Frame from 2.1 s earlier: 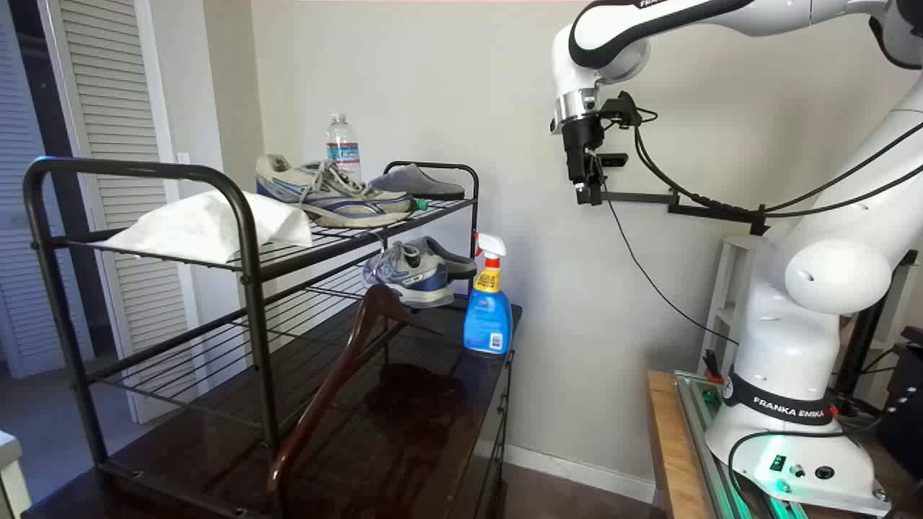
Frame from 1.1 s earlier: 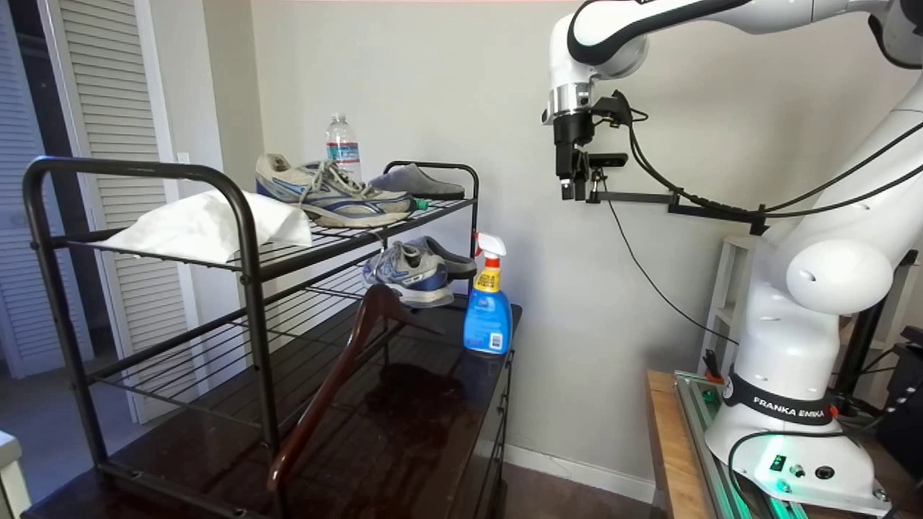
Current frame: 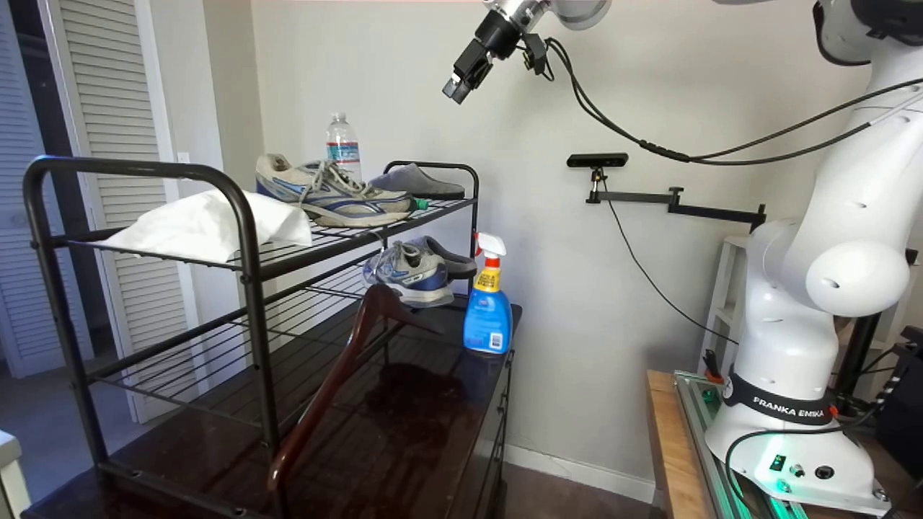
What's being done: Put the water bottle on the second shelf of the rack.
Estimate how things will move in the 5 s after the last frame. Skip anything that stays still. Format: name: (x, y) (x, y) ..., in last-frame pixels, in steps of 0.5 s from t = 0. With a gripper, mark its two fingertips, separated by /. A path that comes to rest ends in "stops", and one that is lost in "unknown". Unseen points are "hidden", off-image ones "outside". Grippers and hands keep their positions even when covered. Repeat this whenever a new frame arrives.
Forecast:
clear plastic water bottle: (343, 166) (343, 166) (343, 166) (343, 166) (343, 166) (343, 166) (343, 166) (343, 166) (343, 166) (343, 162) (348, 103)
gripper: (457, 104)/(447, 98) (446, 97)/(436, 90) (426, 82)/(416, 77) (380, 90)/(370, 93) (357, 93)/(346, 98) (347, 107)/(340, 110) (346, 104)/(335, 108) (343, 112)/(334, 114) (344, 117)/(337, 118) (344, 116)/(339, 116) (353, 58)/(349, 56)

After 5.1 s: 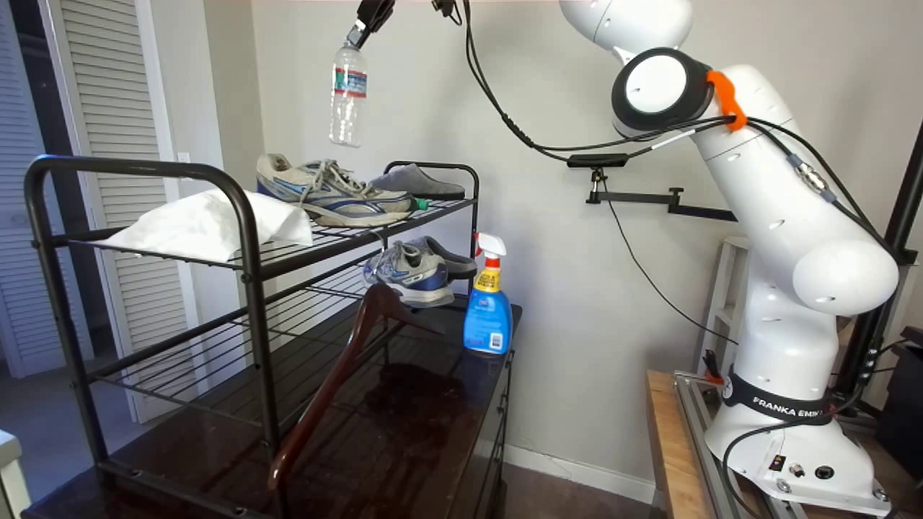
clear plastic water bottle: (349, 95) (364, 94) (378, 92) (390, 91) (368, 104) (416, 134) (478, 152) (503, 146) (483, 138) (477, 142) (477, 166)
gripper: (356, 48)/(352, 46) (388, 32)/(386, 26) (399, 46)/(397, 39) (396, 45)/(393, 38) (383, 68)/(377, 64) (424, 102)/(418, 97) (483, 121)/(478, 117) (506, 116)/(500, 112) (490, 106)/(484, 101) (488, 108)/(481, 103) (485, 138)/(478, 134)

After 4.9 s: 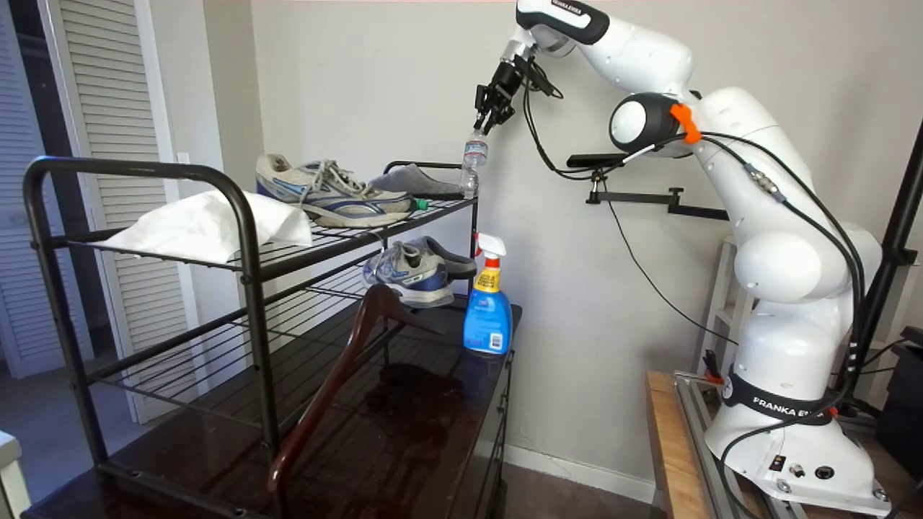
clear plastic water bottle: (473, 164) (501, 179) (502, 185) (480, 185) (470, 198) (469, 203) (468, 208) (460, 215) (454, 221) stops
gripper: (484, 135)/(478, 130) (506, 157)/(499, 153) (508, 161)/(501, 158) (488, 163)/(481, 160) (479, 172)/(473, 169) (477, 179)/(471, 176) (477, 188)/(470, 186) (468, 192)/(462, 189) (460, 198)/(454, 195) stops

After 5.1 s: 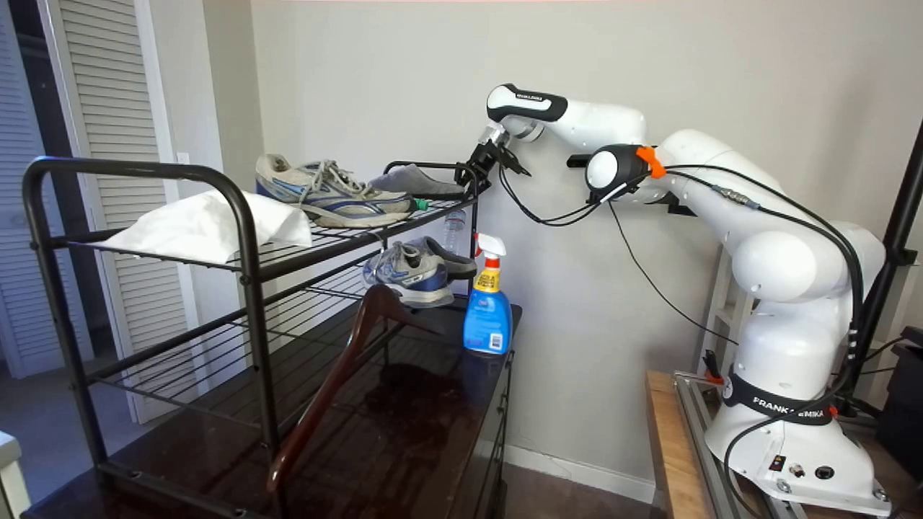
clear plastic water bottle: (456, 225) (450, 222) (450, 223) (451, 228) (450, 228) (450, 228) (451, 235) (453, 243) (452, 247) stops
gripper: (463, 204)/(456, 200) (457, 204)/(451, 199) (459, 207)/(452, 203) (460, 214)/(453, 210) (461, 216)/(453, 212) (460, 217)/(453, 212) (465, 223)/(457, 218) (465, 231)/(457, 226) (464, 239)/(456, 235) (464, 242)/(456, 238) (465, 248)/(457, 244)

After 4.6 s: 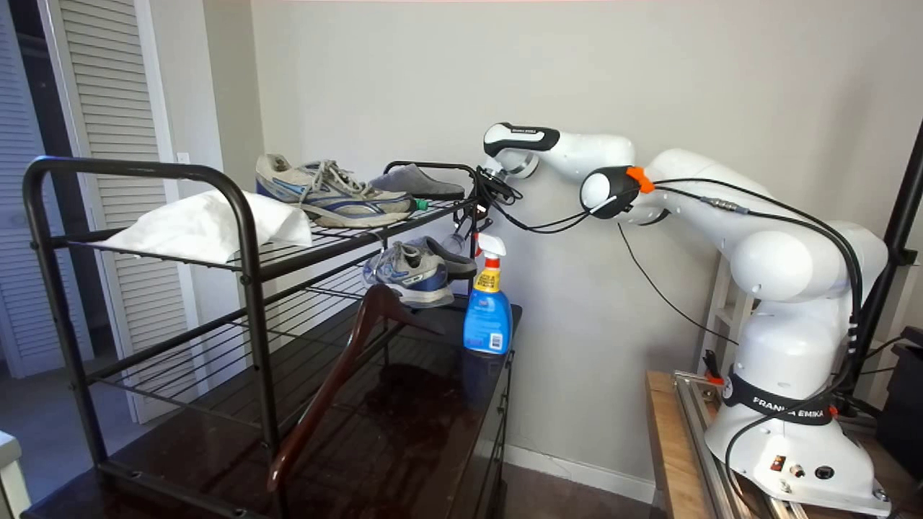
gripper: (464, 243)/(456, 239) (465, 248)/(457, 244) (465, 248)/(457, 244) (468, 250)/(455, 244) (476, 253)/(451, 242) (475, 246)/(450, 234) (473, 233)/(449, 220) (466, 219)/(443, 203) (458, 204)/(437, 186) (448, 180)/(428, 162) (444, 159)/(429, 142)

